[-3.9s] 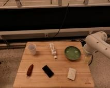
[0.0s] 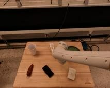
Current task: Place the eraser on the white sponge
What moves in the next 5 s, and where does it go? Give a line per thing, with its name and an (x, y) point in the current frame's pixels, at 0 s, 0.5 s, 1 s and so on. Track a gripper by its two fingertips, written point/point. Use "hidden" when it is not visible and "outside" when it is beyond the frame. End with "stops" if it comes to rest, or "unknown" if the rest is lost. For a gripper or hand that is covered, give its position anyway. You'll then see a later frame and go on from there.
robot's right gripper: (66, 69)/(58, 58) (64, 70)/(56, 60) (61, 73)/(53, 63) (59, 75)/(51, 65) (57, 77)/(48, 67) (56, 77)/(46, 68) (54, 78)/(44, 69) (53, 78)/(43, 71) (53, 78)/(44, 71) (53, 77)/(47, 73) (55, 80)/(44, 73)

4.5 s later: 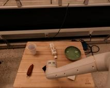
robot's right gripper: (53, 77)/(47, 73) (55, 80)/(44, 73) (55, 80)/(44, 74) (55, 81)/(44, 74) (55, 80)/(43, 74) (54, 80)/(43, 75) (55, 80)/(43, 75) (55, 77)/(42, 74) (54, 74)/(42, 74) (54, 72)/(42, 73) (52, 72)/(45, 72)

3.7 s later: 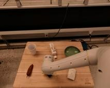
black eraser: (48, 71) (48, 71) (48, 71) (49, 73) (49, 72) (50, 71) (51, 70) (54, 70) (59, 70) (63, 71) (67, 72)
robot's right gripper: (55, 75)/(42, 74) (54, 73)/(42, 73) (54, 72)/(42, 72) (51, 72)/(46, 72) (49, 72)/(48, 72) (49, 71)/(48, 71) (51, 69)/(50, 69) (54, 69)/(53, 69) (59, 69)/(58, 69) (64, 70)/(64, 70) (68, 71)/(67, 71)

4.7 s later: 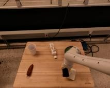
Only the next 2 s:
black eraser: (65, 71) (68, 72) (69, 73) (70, 73) (70, 73)
robot's right gripper: (65, 70)/(64, 70) (69, 72)/(68, 72) (70, 72)/(67, 71) (71, 72)/(67, 71) (74, 73)/(65, 71)

